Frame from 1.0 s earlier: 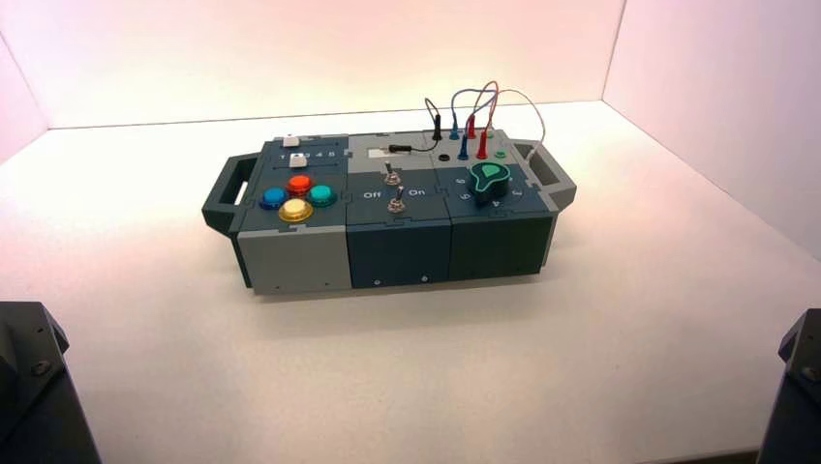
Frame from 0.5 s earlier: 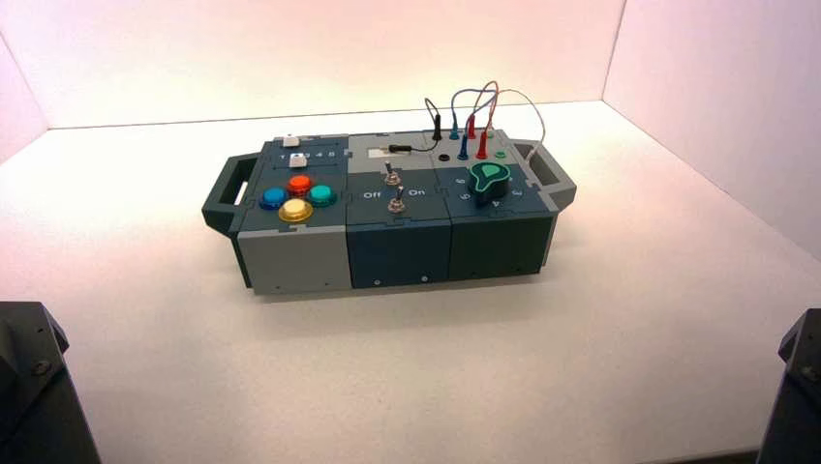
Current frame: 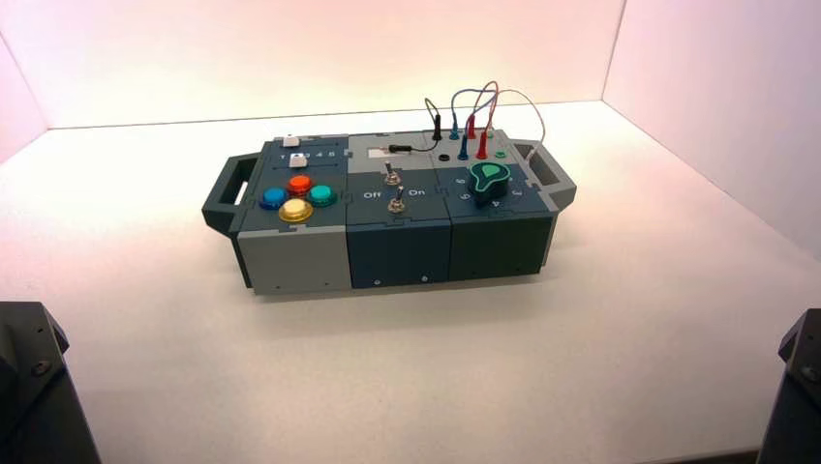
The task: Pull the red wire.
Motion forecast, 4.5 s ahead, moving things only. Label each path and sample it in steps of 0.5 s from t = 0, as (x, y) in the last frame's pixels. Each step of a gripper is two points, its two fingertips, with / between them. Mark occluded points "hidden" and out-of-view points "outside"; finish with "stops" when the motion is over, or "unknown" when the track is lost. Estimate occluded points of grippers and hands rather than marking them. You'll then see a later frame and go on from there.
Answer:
red wire with plugs: (482, 127) (482, 127) (482, 127) (482, 127) (482, 127) (482, 127) (482, 127) (482, 125) (481, 116) (480, 110)
robot's right gripper: outside outside (485, 81)/(547, 93) (464, 116)/(522, 124) (455, 116)/(512, 124) (466, 126)/(506, 132) (480, 133)/(493, 135) (481, 129)/(494, 131) (480, 109)/(494, 111) (473, 84)/(501, 90)

